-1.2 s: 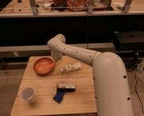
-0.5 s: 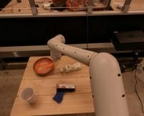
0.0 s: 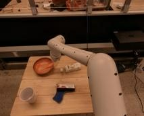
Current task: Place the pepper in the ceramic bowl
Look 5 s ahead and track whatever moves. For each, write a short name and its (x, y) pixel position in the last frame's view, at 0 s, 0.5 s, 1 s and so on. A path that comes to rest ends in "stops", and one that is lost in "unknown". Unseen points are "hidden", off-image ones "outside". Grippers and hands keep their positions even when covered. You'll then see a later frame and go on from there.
orange-red pepper: (50, 66) (48, 66) (48, 67) (47, 67) (47, 67) stops

